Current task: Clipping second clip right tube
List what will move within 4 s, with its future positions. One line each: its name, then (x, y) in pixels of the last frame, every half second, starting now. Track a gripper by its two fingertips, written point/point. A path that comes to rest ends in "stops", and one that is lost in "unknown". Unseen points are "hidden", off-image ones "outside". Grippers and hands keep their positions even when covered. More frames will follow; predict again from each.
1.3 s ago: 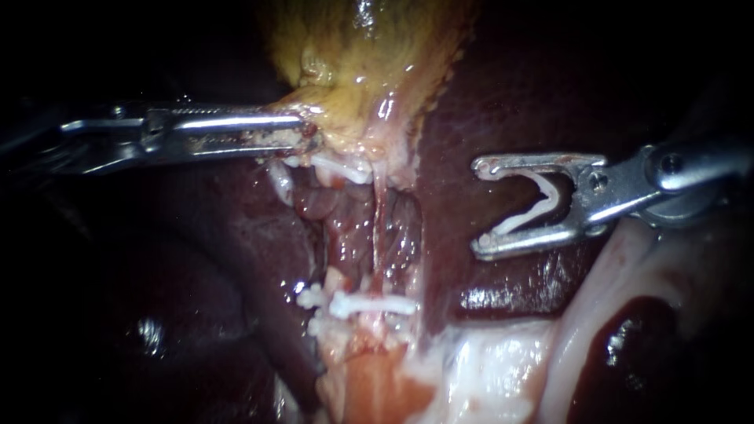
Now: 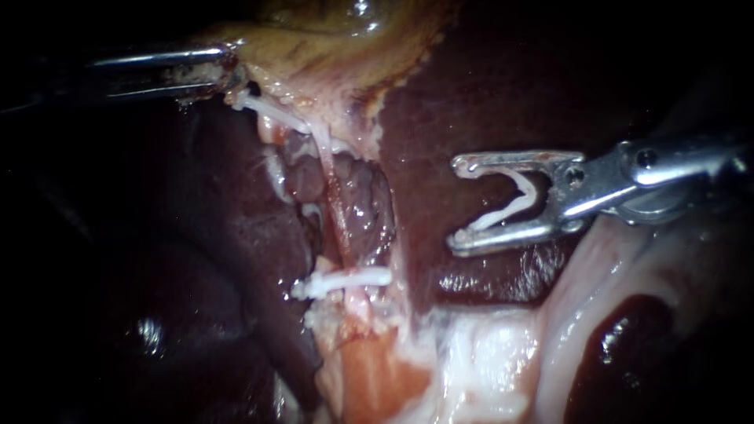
white surgical clip: (503, 198) (438, 233) (378, 263) (357, 267) (346, 277) (344, 293) (341, 309) stops
right gripper: (455, 165)/(451, 245) (397, 205)/(388, 280) (343, 238)/(326, 310) (318, 243)/(309, 314) (305, 256)/(297, 319) (297, 273)/(294, 341) (289, 290)/(290, 362) (288, 304)/(290, 352) (289, 316)/(290, 337)

